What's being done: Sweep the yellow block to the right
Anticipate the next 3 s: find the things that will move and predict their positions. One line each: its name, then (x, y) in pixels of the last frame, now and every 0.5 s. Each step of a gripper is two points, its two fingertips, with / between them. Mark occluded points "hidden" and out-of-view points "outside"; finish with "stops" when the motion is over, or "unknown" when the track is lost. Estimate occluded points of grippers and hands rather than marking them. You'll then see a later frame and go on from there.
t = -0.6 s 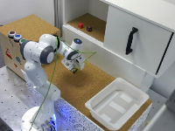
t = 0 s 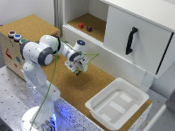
yellow block: (78, 72) (83, 76) (88, 80) (91, 82) hidden (91, 83) (91, 83)
gripper: (78, 68)/(78, 68) (82, 71)/(82, 71) (88, 75)/(88, 75) (93, 77)/(93, 76) (94, 78)/(94, 78) (93, 74)/(93, 74) (94, 72)/(91, 70)

